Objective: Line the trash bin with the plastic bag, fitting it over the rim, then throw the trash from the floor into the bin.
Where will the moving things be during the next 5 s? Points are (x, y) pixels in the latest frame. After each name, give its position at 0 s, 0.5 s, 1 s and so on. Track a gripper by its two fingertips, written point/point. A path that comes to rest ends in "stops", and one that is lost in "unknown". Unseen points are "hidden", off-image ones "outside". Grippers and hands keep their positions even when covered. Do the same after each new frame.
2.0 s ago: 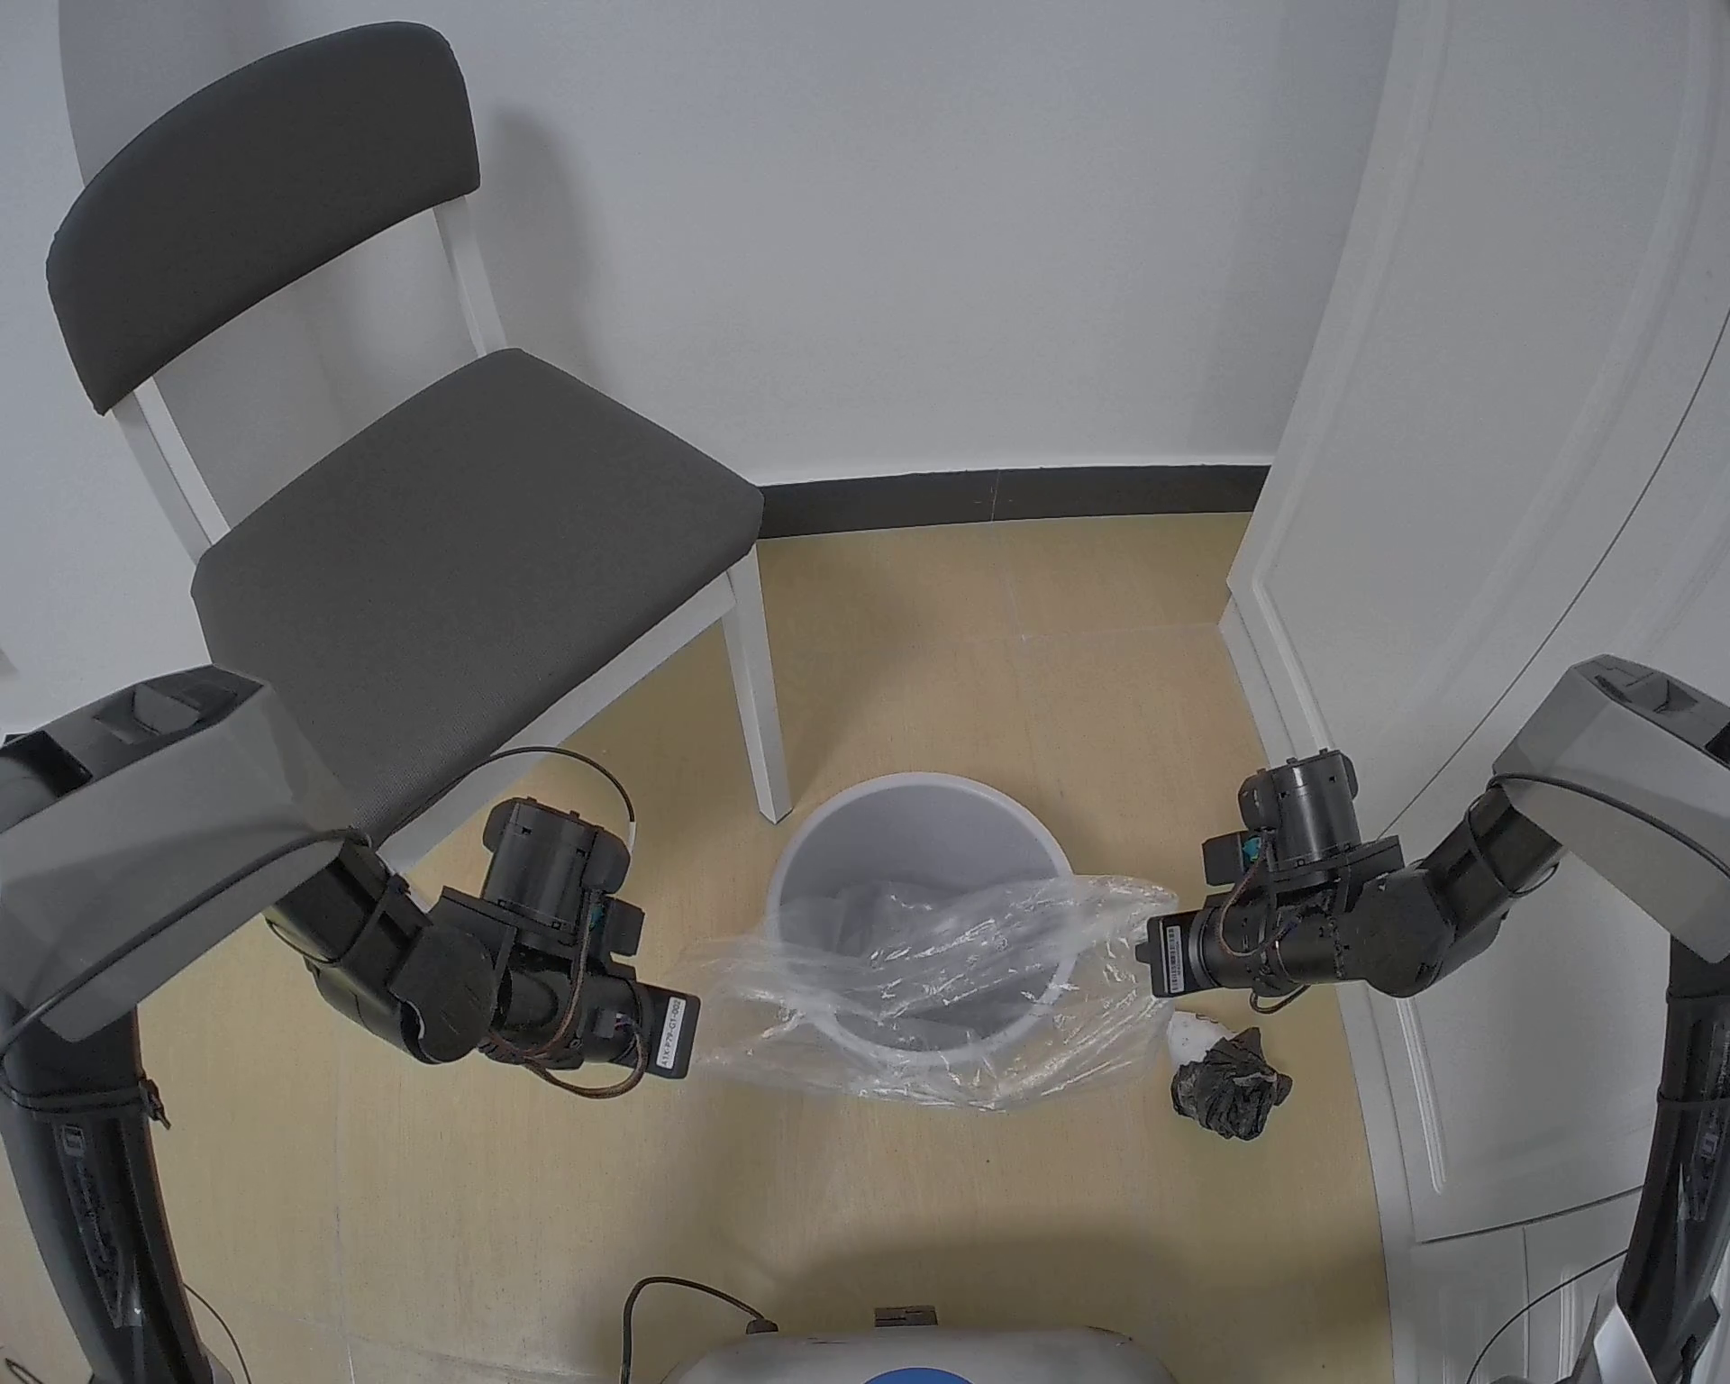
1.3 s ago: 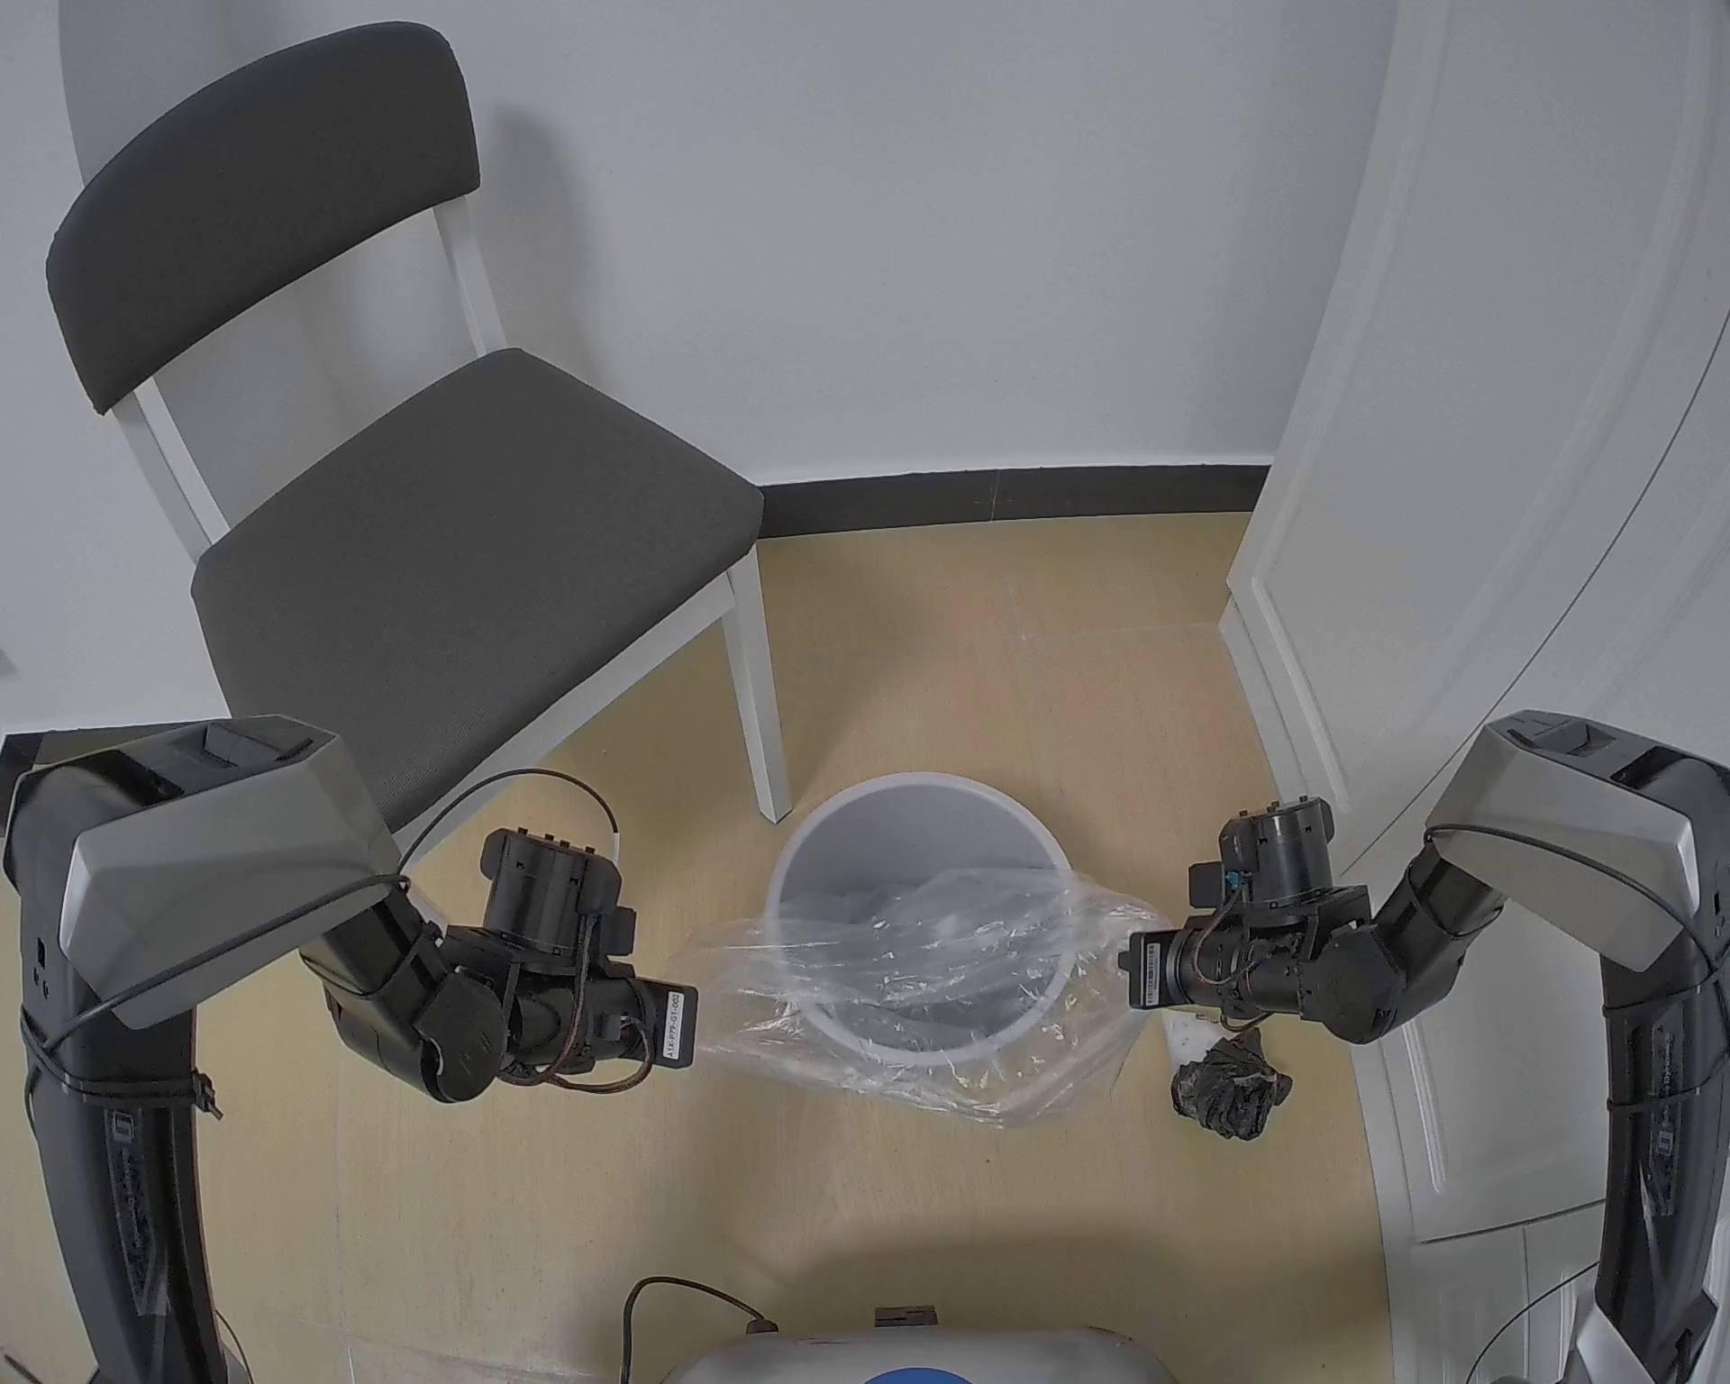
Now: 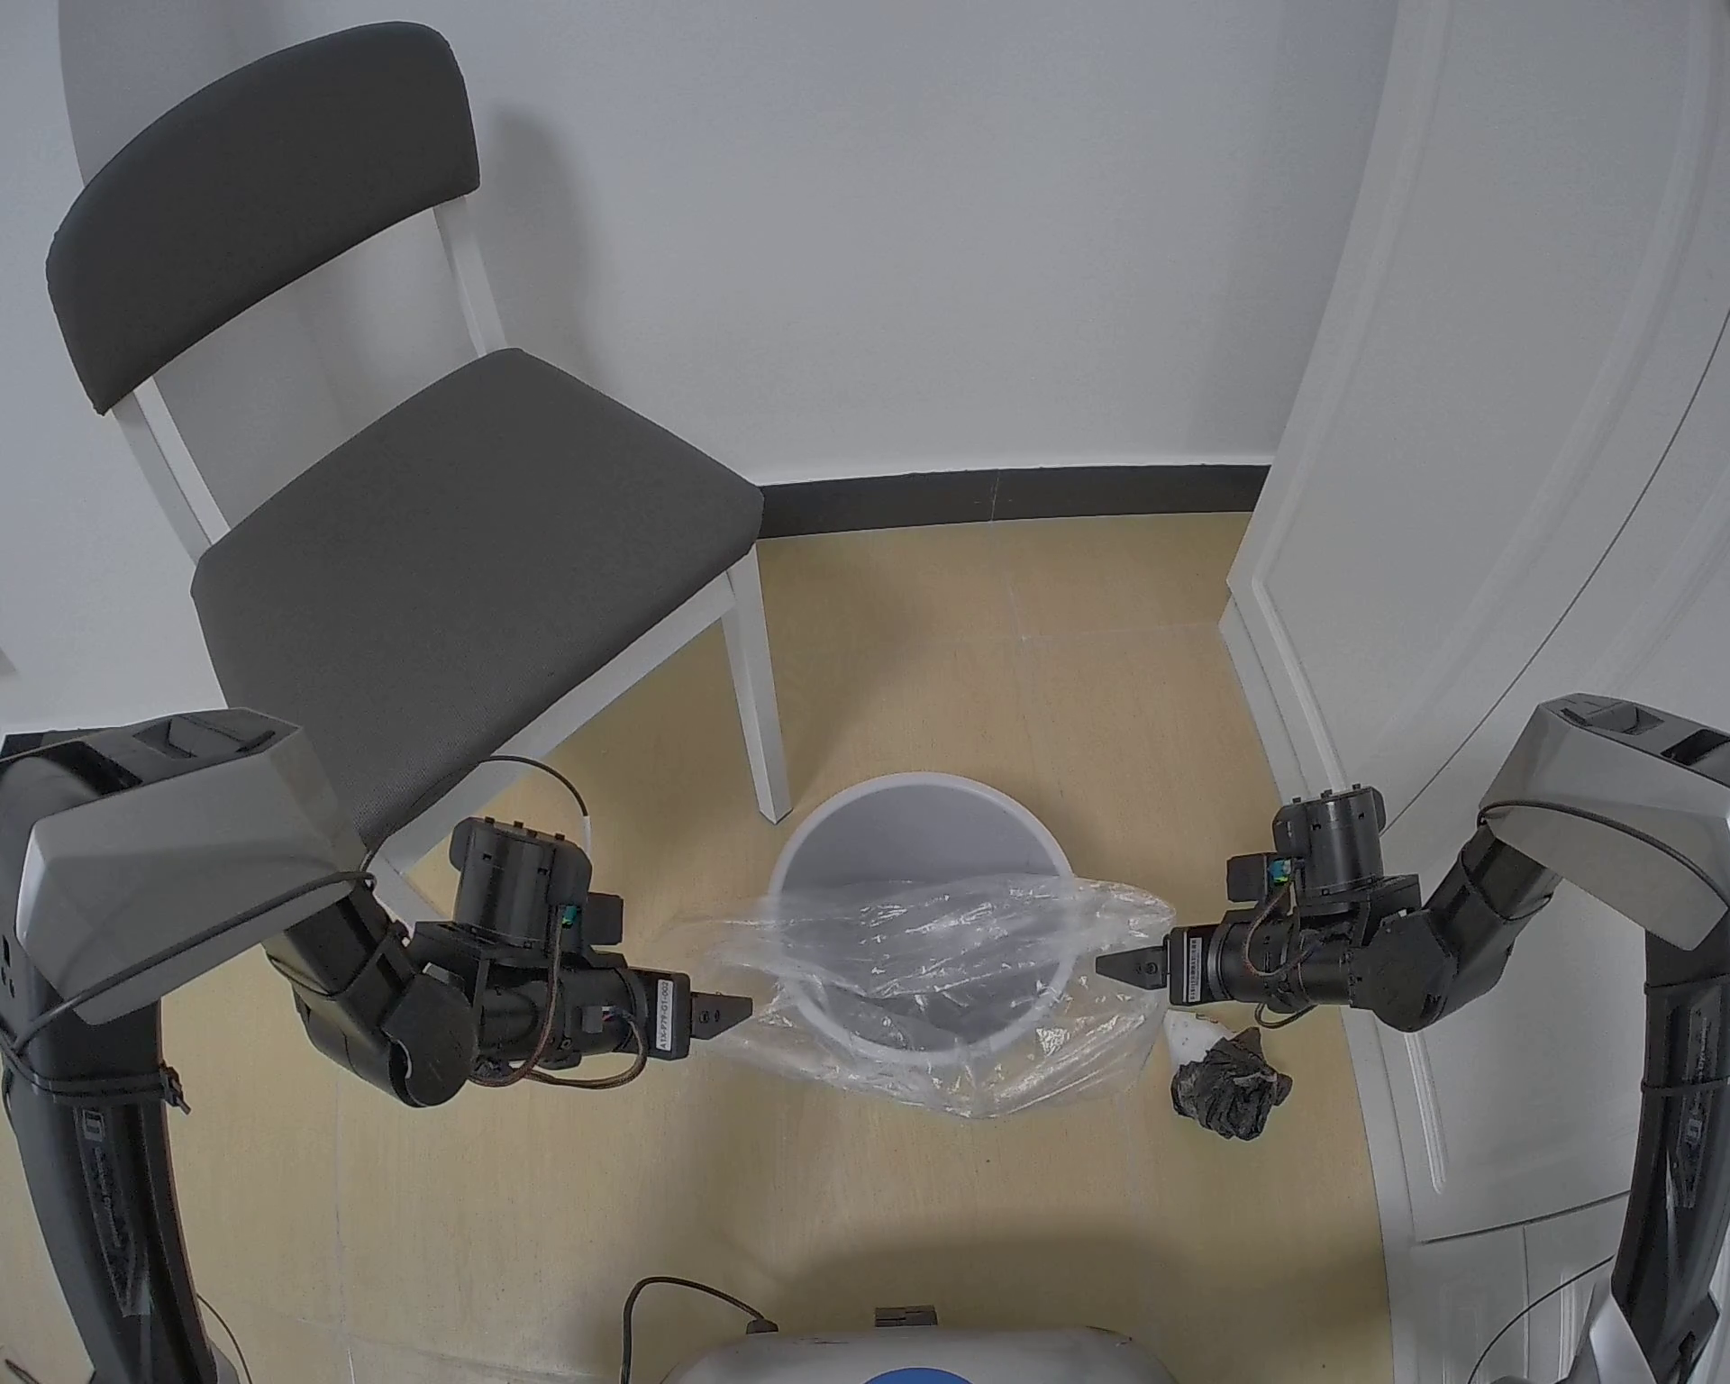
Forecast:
clear plastic bag: (935, 989) (935, 982) (936, 976) (937, 978) (938, 978) (938, 977) (936, 964) (933, 943) (925, 925) (919, 906) (916, 911)
robot's left gripper: (643, 993)/(744, 1008) (591, 969)/(699, 996) (695, 915)/(817, 964) (750, 876)/(860, 959) (781, 870)/(877, 964) (833, 876)/(924, 968) (873, 903)/(878, 907) (849, 880)/(854, 884) (862, 805)/(868, 809) (882, 754)/(888, 758) (839, 745)/(930, 802)
robot's right gripper: (1104, 966)/(1196, 955) (1118, 935)/(1213, 921) (1106, 949)/(1196, 935) (1106, 964)/(1196, 947) (1109, 974)/(1199, 950) (1111, 969)/(1201, 945) (1137, 962)/(1214, 942) (1255, 918)/(1296, 912) (1212, 897)/(1278, 893) stops

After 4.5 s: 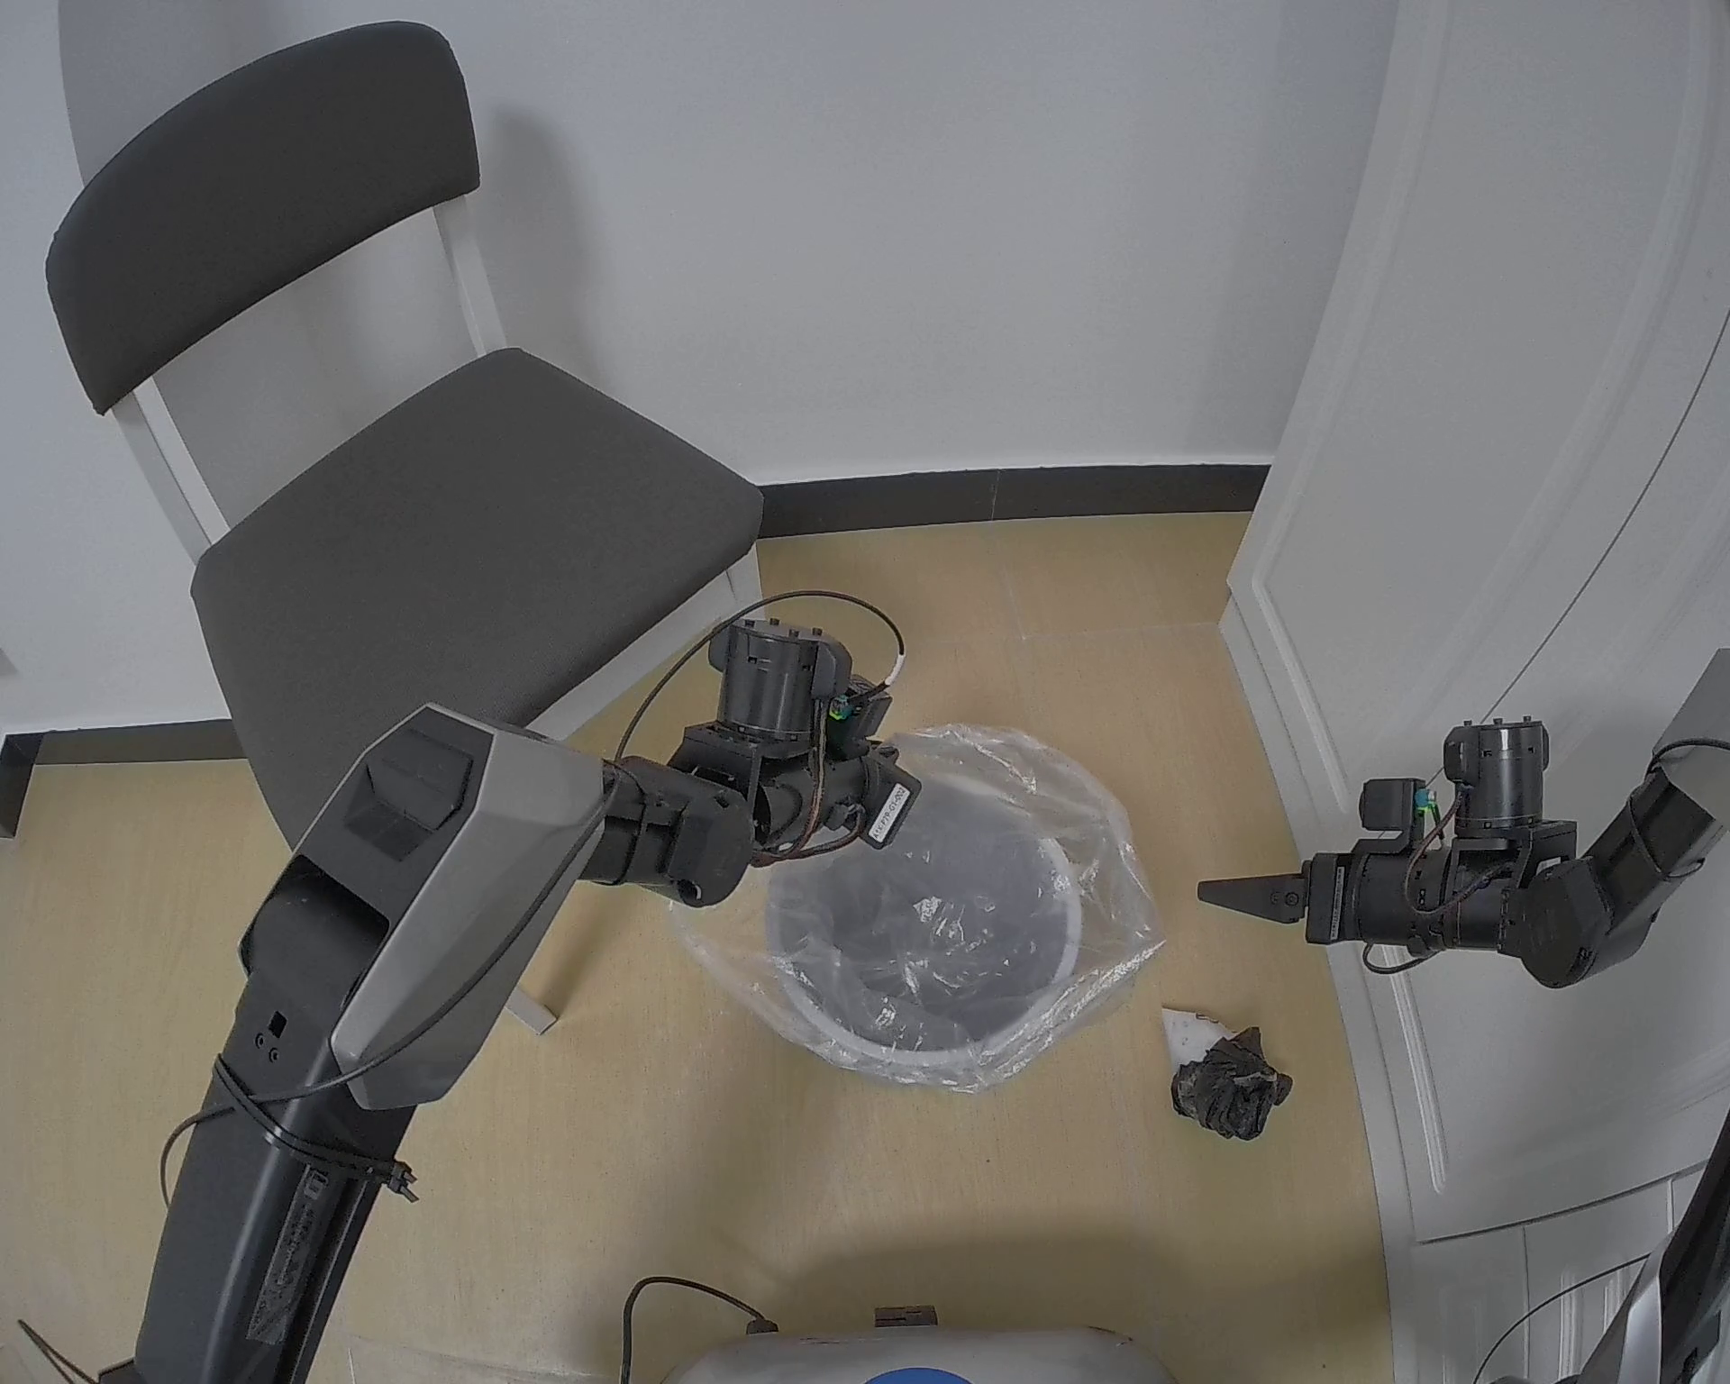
robot's left gripper: (882, 754)/(888, 758) (839, 745)/(930, 802) (823, 747)/(931, 804) (789, 760)/(909, 807) (764, 756)/(890, 794) (765, 748)/(893, 786) (765, 746)/(894, 785) (768, 753)/(896, 792) (764, 761)/(894, 792) (765, 771)/(895, 798) (734, 791)/(868, 806)
robot's right gripper: (1205, 894)/(1272, 888) (1204, 896)/(1271, 890) (1205, 898)/(1273, 892) (1207, 898)/(1274, 891) (1205, 899)/(1272, 892) (1205, 899)/(1272, 892) (1204, 898)/(1272, 890) (1202, 898)/(1270, 890) (1200, 884)/(1275, 877) (1195, 861)/(1279, 858) (1143, 804)/(1239, 790)

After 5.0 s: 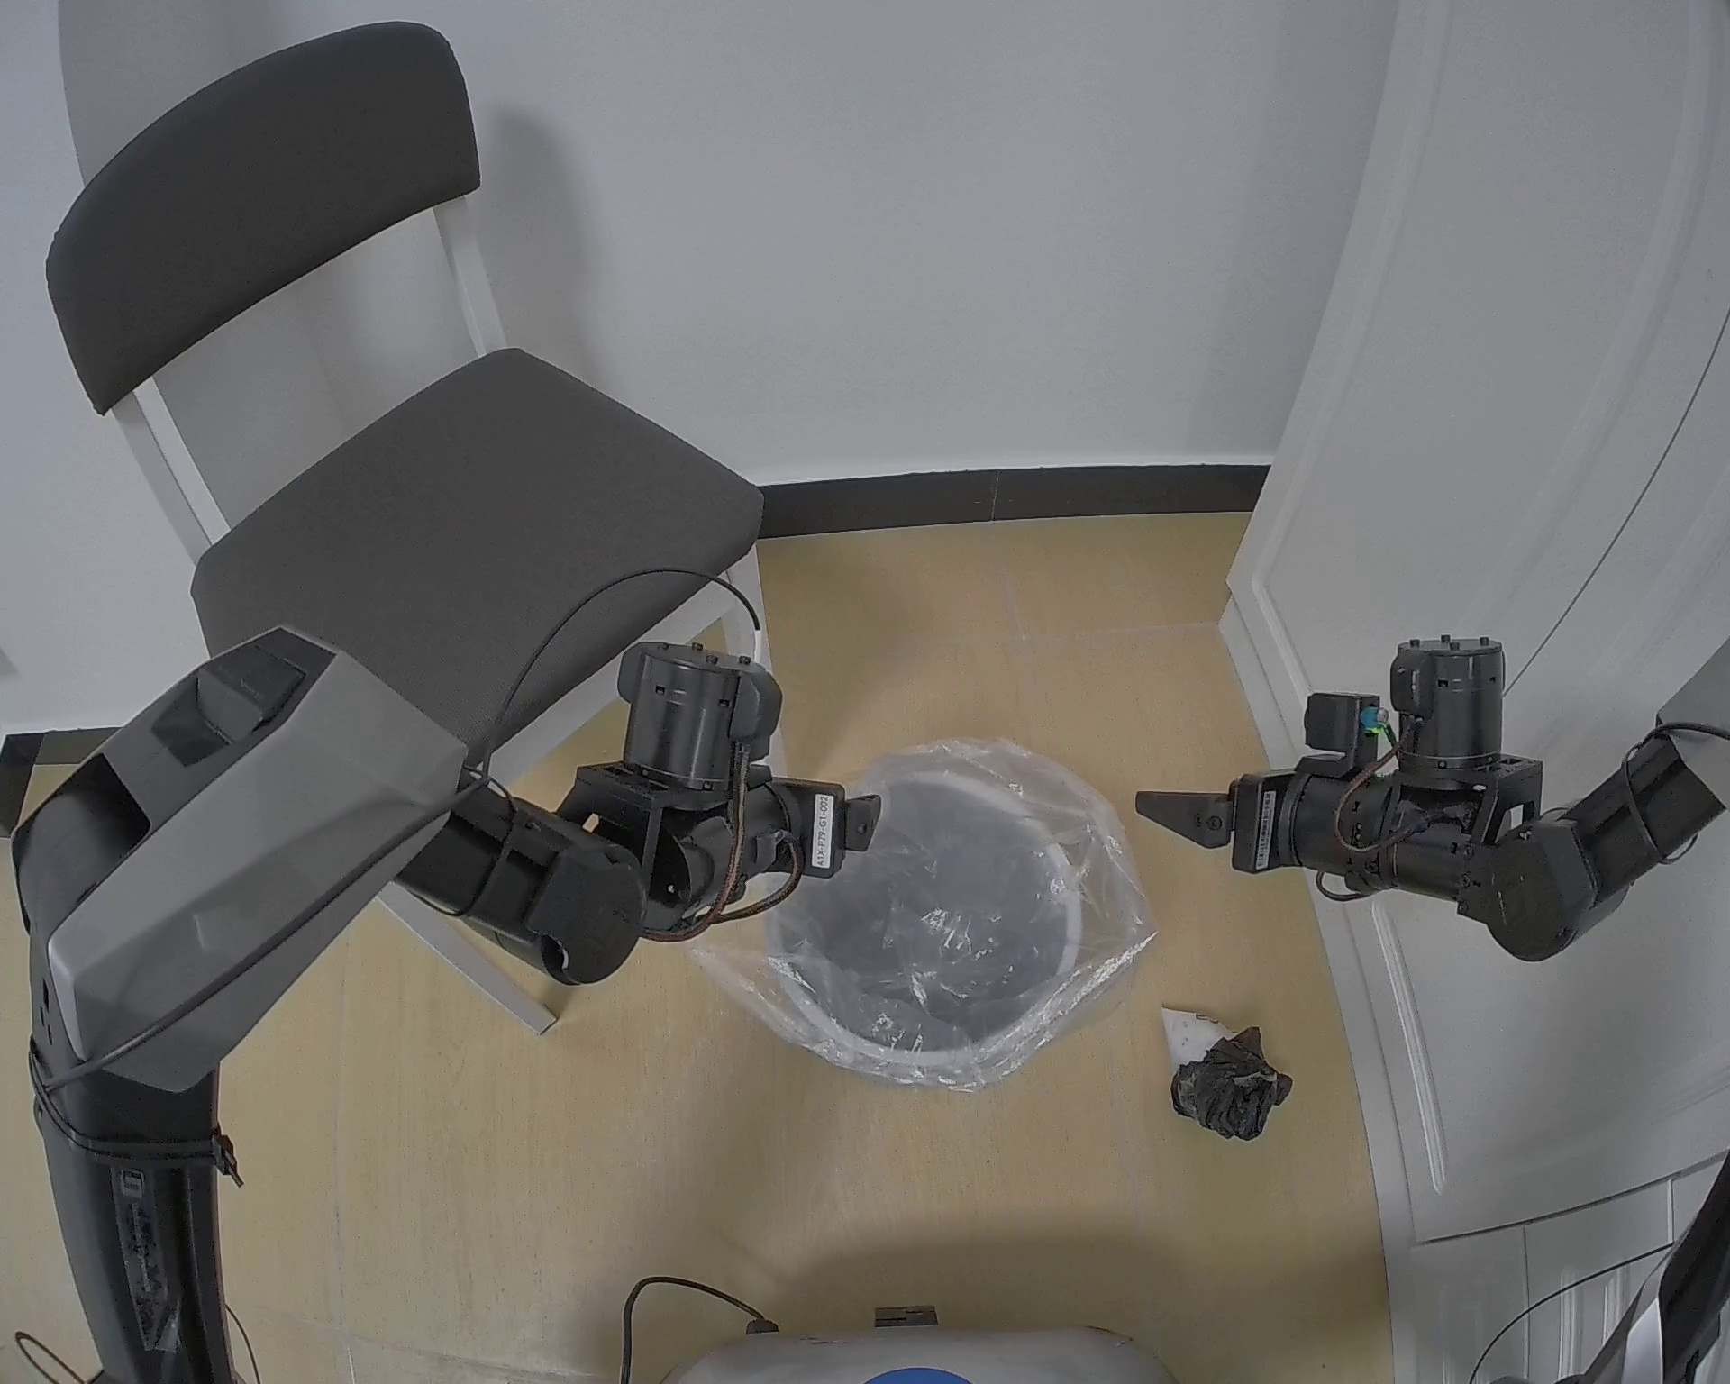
robot's left gripper: (734, 791)/(868, 806) (686, 831)/(818, 833) (643, 864)/(771, 858) (643, 858)/(771, 850) (649, 850)/(777, 842) (649, 842)/(776, 832) (649, 839)/(775, 829) (651, 847)/(777, 837) (655, 858)/(779, 849) (633, 848)/(747, 830) (621, 875)/(727, 851)
robot's right gripper: (1143, 804)/(1239, 790) (1090, 816)/(1179, 743) (1013, 862)/(1103, 791) (1040, 845)/(1050, 838) (1052, 821)/(1057, 819) (1071, 795)/(1076, 793) (1069, 773)/(1073, 773) (1075, 828)/(1080, 828) stops

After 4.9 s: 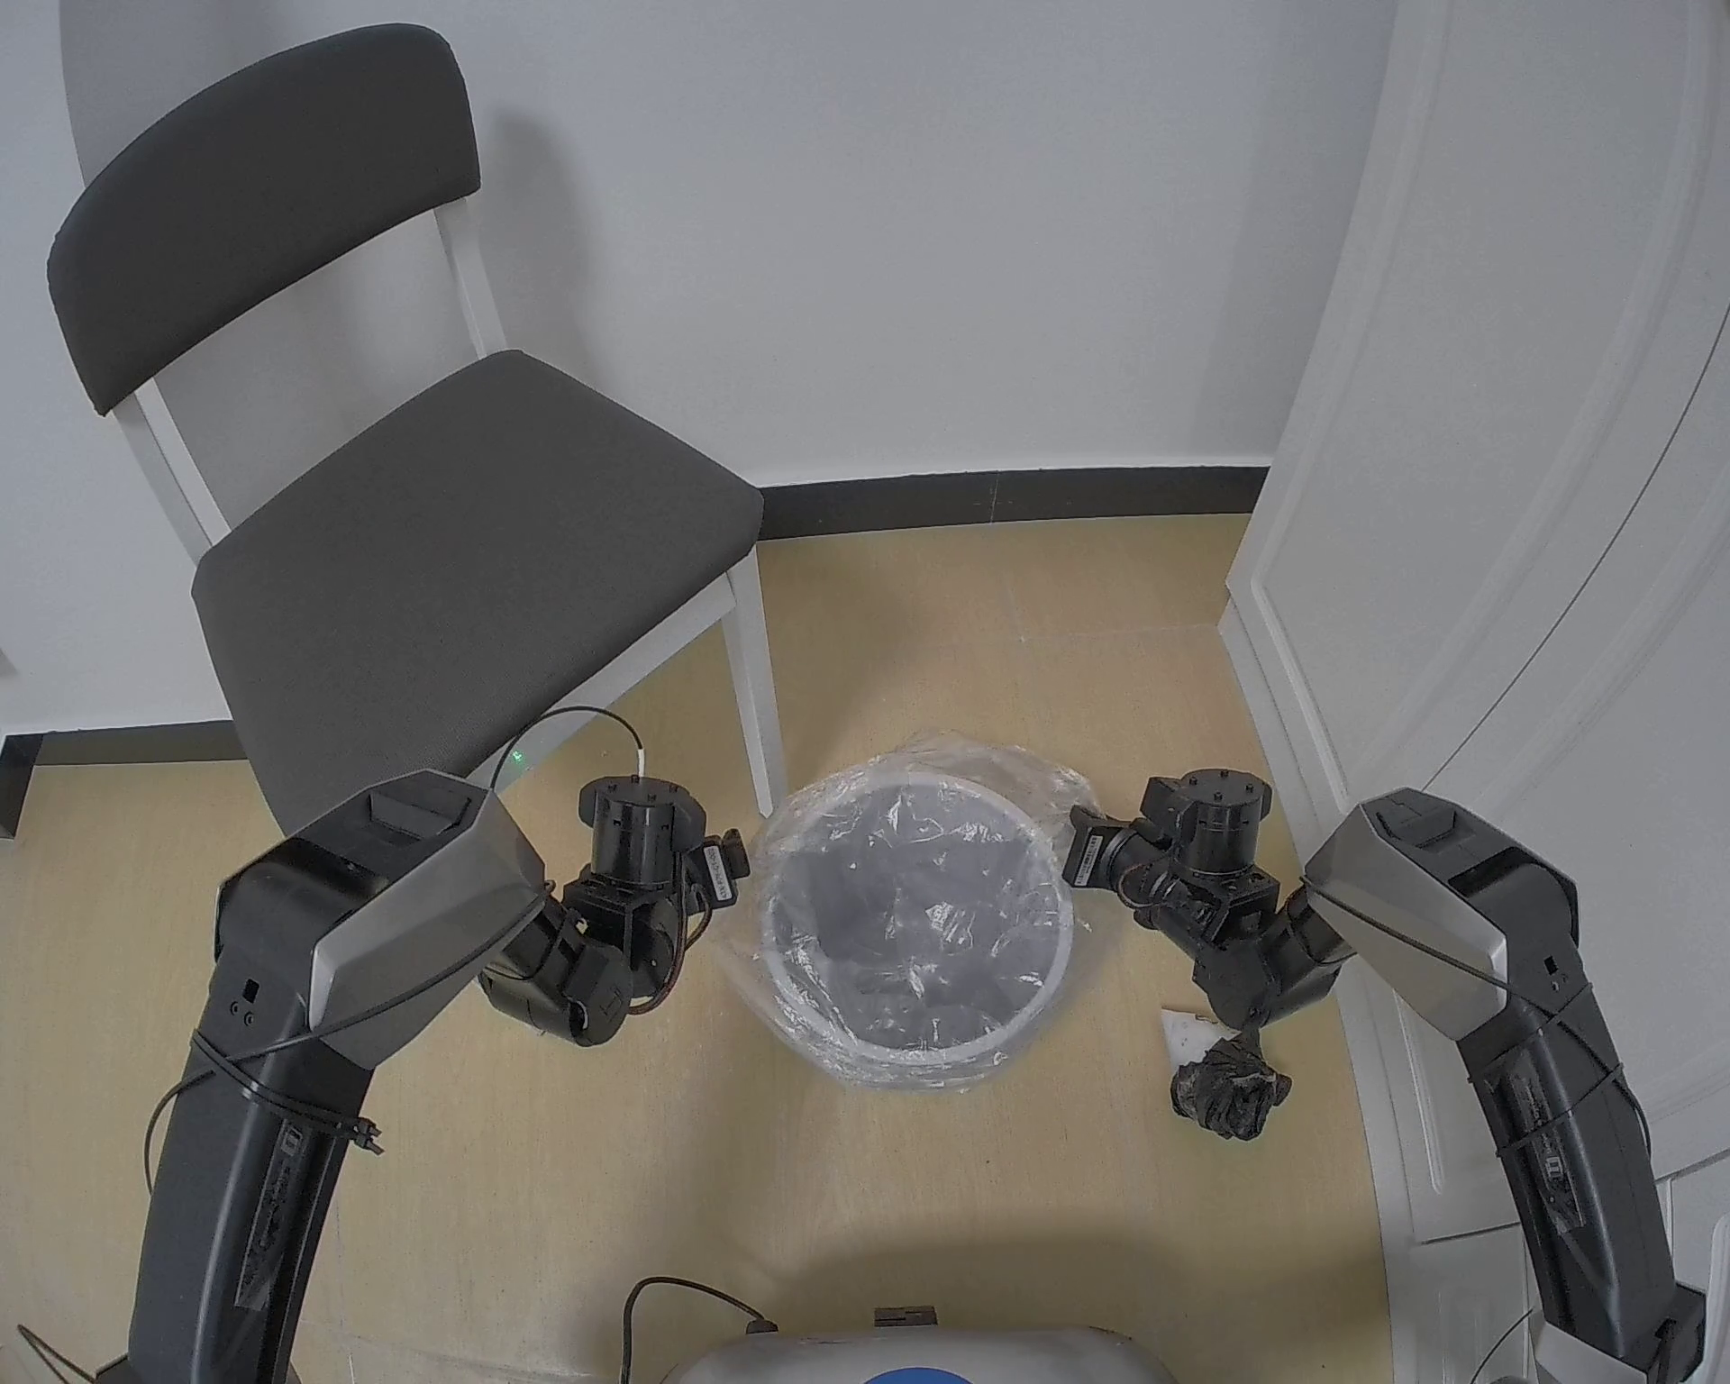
robot's left gripper: (621, 865)/(728, 840) (611, 890)/(718, 868) (594, 913)/(703, 896) (549, 924)/(665, 924) (550, 918)/(671, 921) (580, 893)/(712, 902) (624, 865)/(771, 883) (688, 885)/(844, 915) (736, 915)/(887, 969) (763, 916)/(916, 971) (810, 933)/(969, 993)
robot's right gripper: (1076, 827)/(1080, 827) (1080, 864)/(1085, 864) (1079, 864)/(1099, 864) (1093, 878)/(1188, 867) (1126, 882)/(1225, 868) (1176, 898)/(1288, 873) (1185, 878)/(1303, 867) (1205, 861)/(1324, 851) (1180, 820)/(1303, 807) (1185, 783)/(1310, 772) (1195, 788)/(1319, 775)

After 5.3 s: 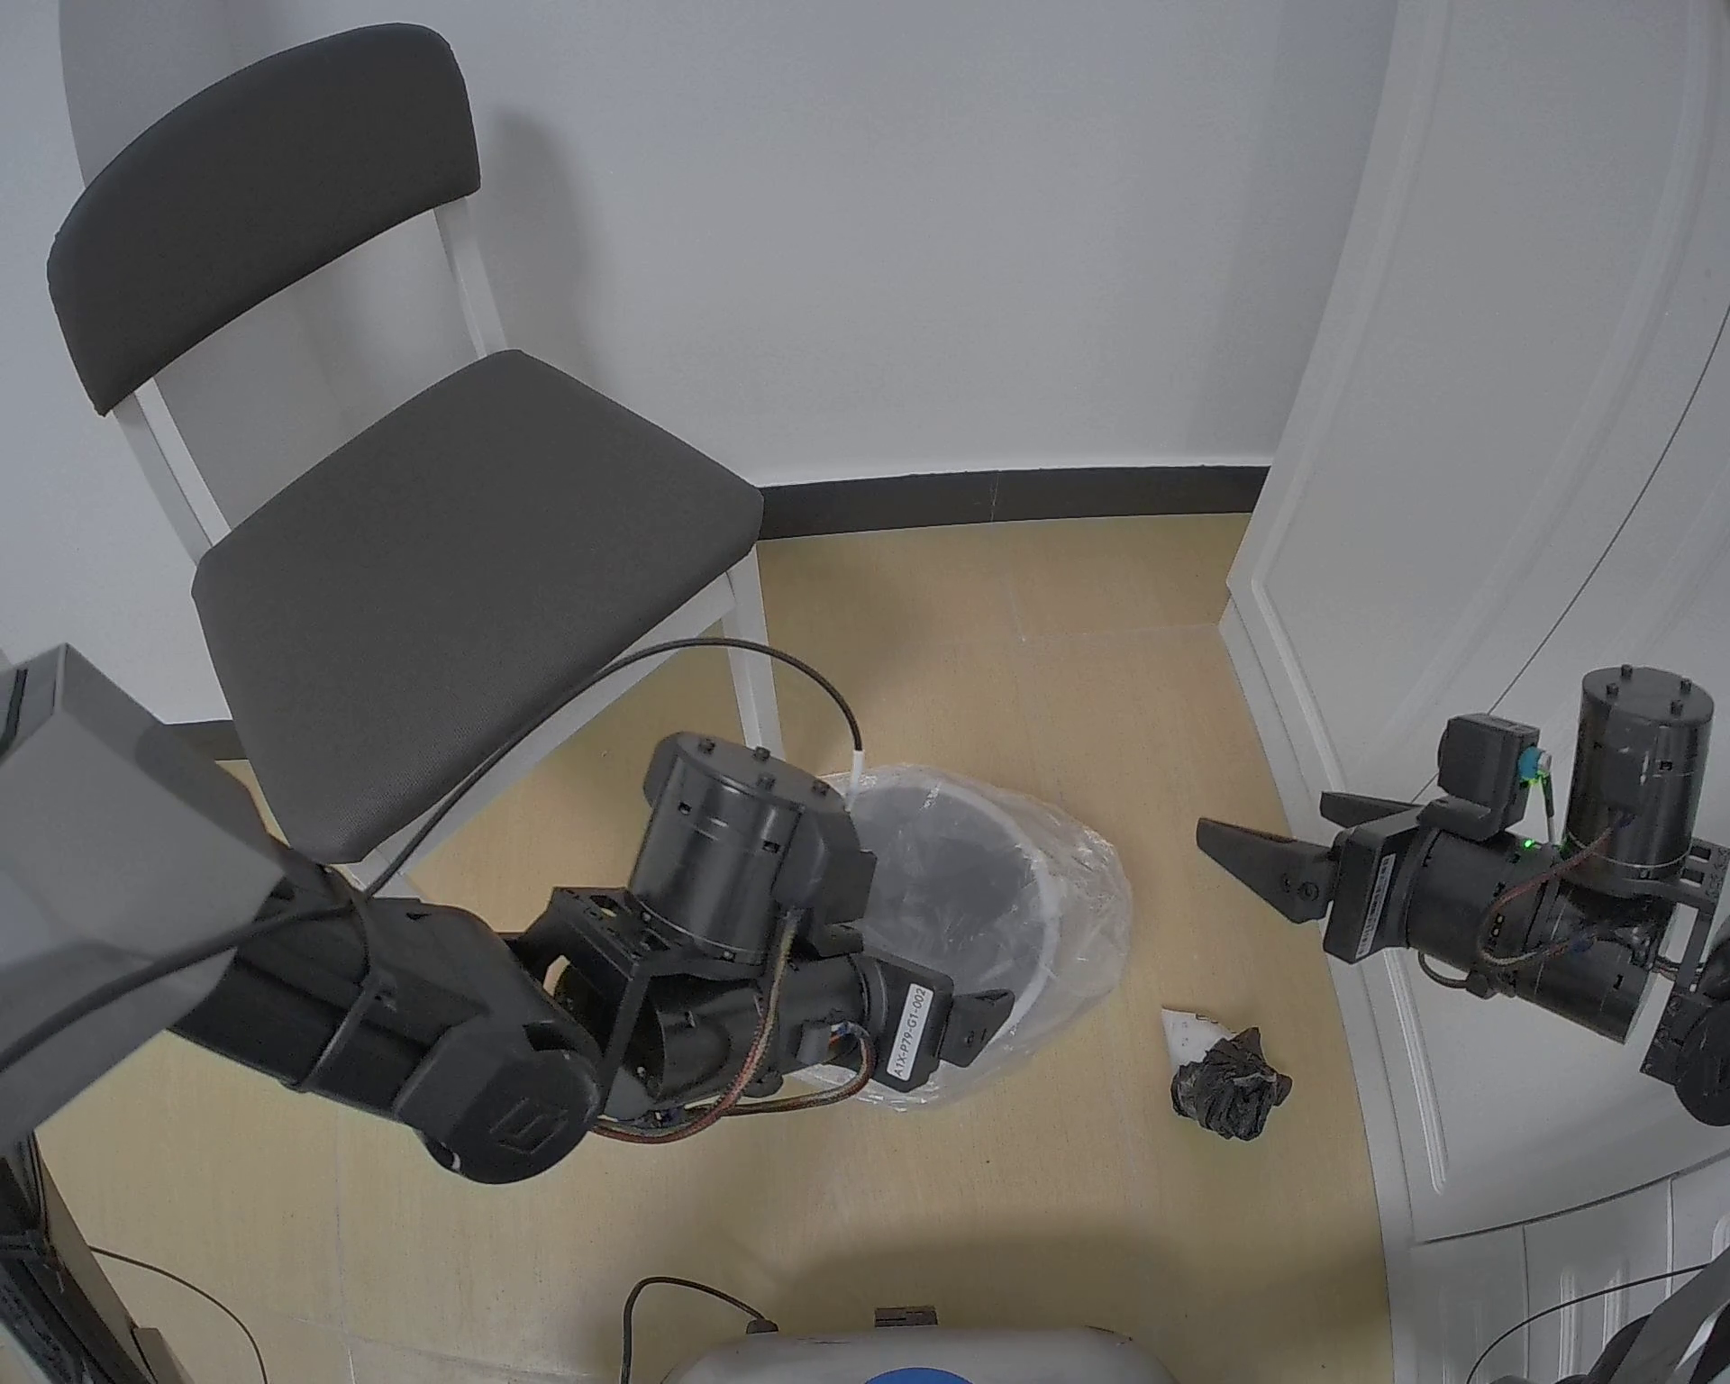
robot's left gripper: (844, 941)/(1000, 1000) (857, 959)/(1009, 1020) (884, 976)/(1026, 1031) (878, 968)/(1014, 1017) (767, 940)/(897, 981) (631, 936)/(751, 988) (561, 958)/(663, 1030) (564, 969)/(650, 1049) (596, 963)/(673, 1043) (669, 944)/(734, 1031) (740, 949)/(786, 1013)
robot's right gripper: (1207, 829)/(1325, 802) (1238, 792)/(1354, 762) (1264, 773)/(1372, 748) (1191, 869)/(1301, 842) (1174, 898)/(1276, 881) (1176, 909)/(1277, 892) (1192, 903)/(1293, 881) (1199, 907)/(1301, 866) (1212, 890)/(1314, 851) (1218, 881)/(1319, 842) (1224, 876)/(1326, 839)

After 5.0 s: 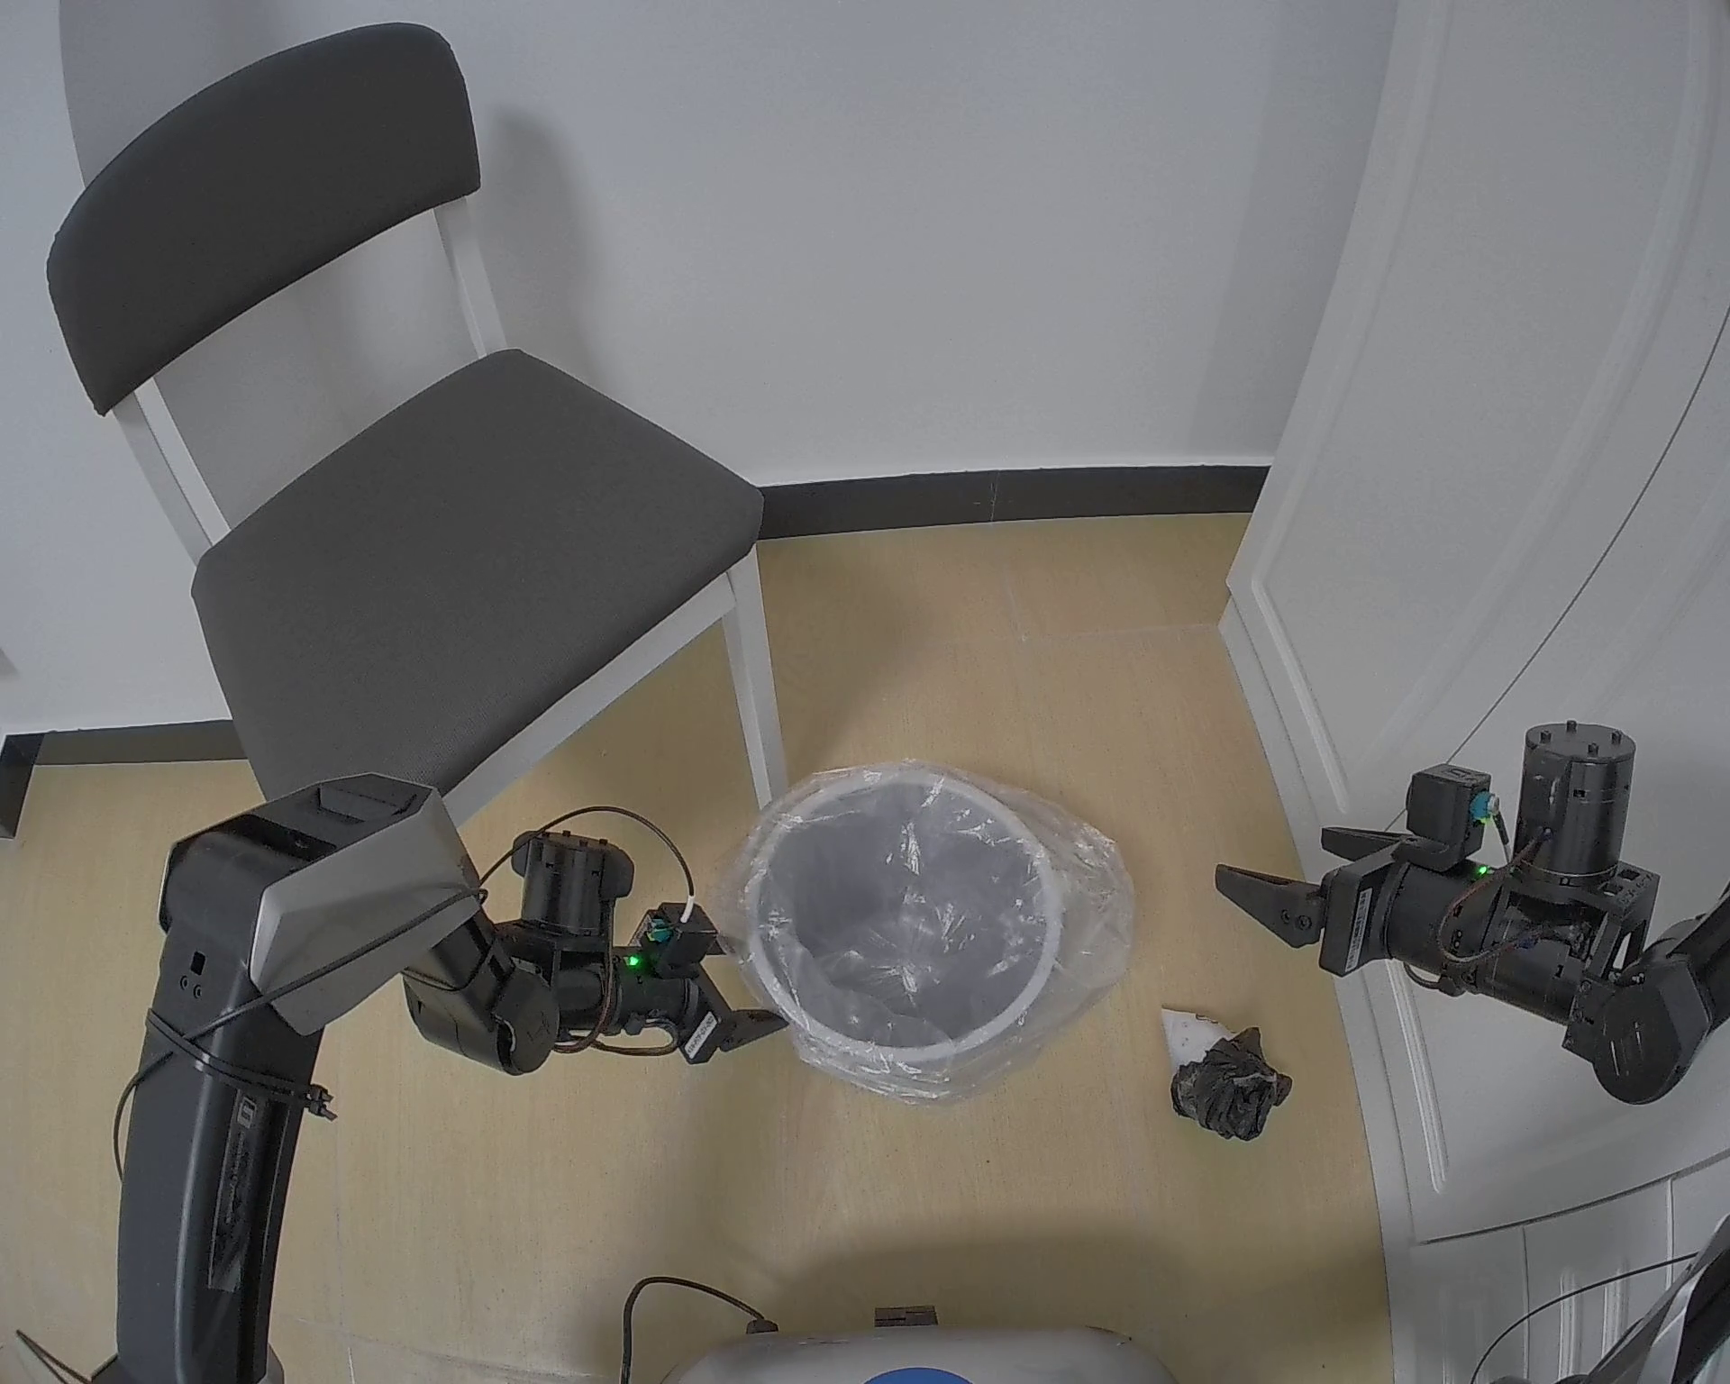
clear plastic bag: (925, 925) (927, 920) (925, 919) (925, 919) (944, 913) (955, 909) (959, 907) (962, 906) (957, 904) stops
light grey trash bin: (903, 916) (905, 914) (905, 914) (905, 914) (925, 905) (936, 905) (940, 901) stops
robot's left gripper: (740, 949)/(786, 1013) (756, 931)/(759, 936) (714, 922)/(752, 975) (736, 937)/(791, 1026) (784, 964)/(837, 1052) (807, 989)/(811, 994) (798, 923)/(801, 928) (801, 940)/(804, 944) (757, 933)/(810, 1005) (735, 917)/(791, 993) (737, 902)/(795, 980)
robot's right gripper: (1224, 876)/(1326, 839) (1224, 878)/(1324, 844) (1223, 885)/(1321, 855) (1219, 893)/(1318, 861) (1223, 886)/(1322, 855) (1225, 886)/(1323, 855) (1215, 901)/(1314, 870) (1176, 944)/(1272, 916) (1141, 920)/(1230, 904) (1112, 926)/(1199, 914) (1093, 929)/(1179, 919)

